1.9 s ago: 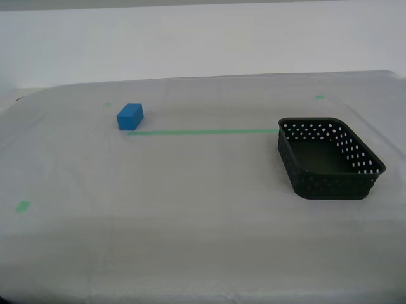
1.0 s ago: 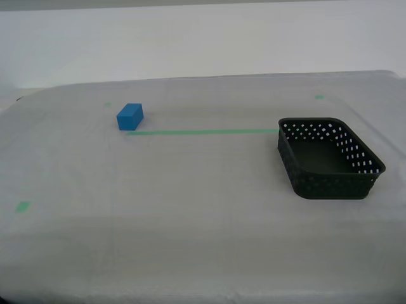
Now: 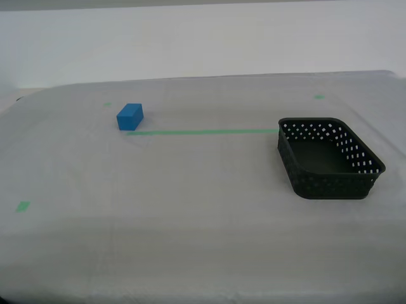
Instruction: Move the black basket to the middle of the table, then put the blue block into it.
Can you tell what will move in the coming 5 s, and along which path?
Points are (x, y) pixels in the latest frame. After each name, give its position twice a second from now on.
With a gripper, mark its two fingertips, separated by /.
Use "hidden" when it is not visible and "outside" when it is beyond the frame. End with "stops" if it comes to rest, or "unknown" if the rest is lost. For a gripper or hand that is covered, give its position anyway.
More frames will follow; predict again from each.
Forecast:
right gripper: outside outside outside outside outside outside outside (388, 32)/(405, 33) (381, 37)/(405, 39) (371, 58)/(405, 59) (359, 86)/(402, 88)

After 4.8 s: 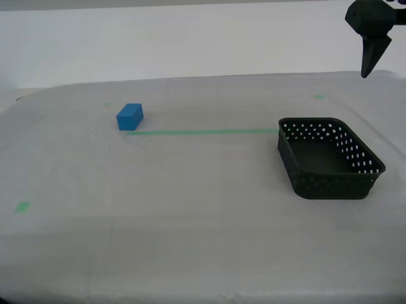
black perforated basket: (330, 158) (330, 158) (330, 158) (330, 158) (330, 158) (330, 158) (330, 158) (326, 157) (327, 149) (328, 128) (327, 91)
right gripper: (363, 77)/(405, 79) (349, 104)/(394, 106) (337, 127)/(383, 129) (328, 145)/(373, 146) (324, 155)/(365, 157) (327, 156)/(361, 157) (330, 156)/(357, 157) (339, 156)/(348, 157) (345, 145)/(350, 145) (349, 122)/(353, 122) (350, 83)/(354, 83)

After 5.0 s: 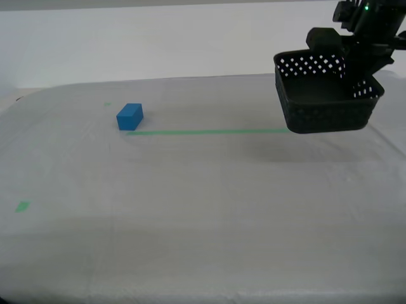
black perforated basket: (327, 91) (311, 63) (285, 61) (255, 74) (233, 93) (220, 103) (216, 107) (217, 115) (217, 123) (217, 126) (217, 126)
right gripper: (350, 83)/(354, 83) (335, 56)/(340, 56) (308, 55)/(313, 55) (279, 69)/(283, 69) (257, 89)/(260, 89) (245, 100)/(249, 100) (241, 104)/(246, 105) (240, 111)/(247, 111) (239, 117)/(247, 118) (235, 120)/(249, 121) (229, 114)/(256, 117)

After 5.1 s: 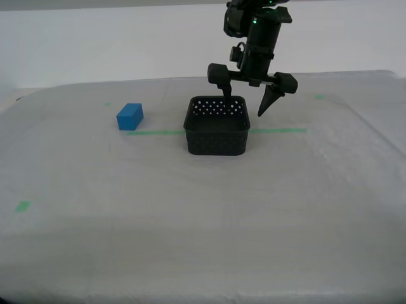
right gripper: (228, 111)/(259, 116) (228, 95)/(265, 99) (250, 69)/(290, 69) (273, 53)/(315, 50) (308, 48)/(352, 46) (344, 43)/(389, 41) (346, 53)/(389, 52) (341, 58)/(383, 59) stops

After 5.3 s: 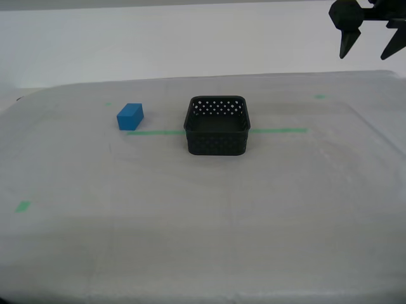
left gripper: outside outside outside outside outside (63, 7)/(103, 5) (68, 6)/(107, 3) (76, 5)/(115, 0) (85, 32)/(123, 28) (94, 60)/(130, 57) (104, 87)/(137, 86)

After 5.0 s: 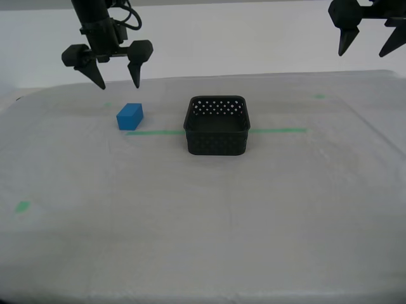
blue block: (130, 117) (130, 117) (130, 117) (130, 117) (130, 117) (130, 117) (130, 117) (130, 117) (131, 117) (134, 107) (136, 99)
left gripper: (104, 89)/(138, 87) (114, 109)/(146, 108) (117, 114)/(148, 113) (119, 116)/(148, 115) (119, 117)/(147, 116) (119, 119)/(146, 118) (119, 123)/(144, 123) (122, 122)/(142, 122) (124, 122)/(140, 122) (126, 112)/(143, 112) (128, 104)/(145, 104)

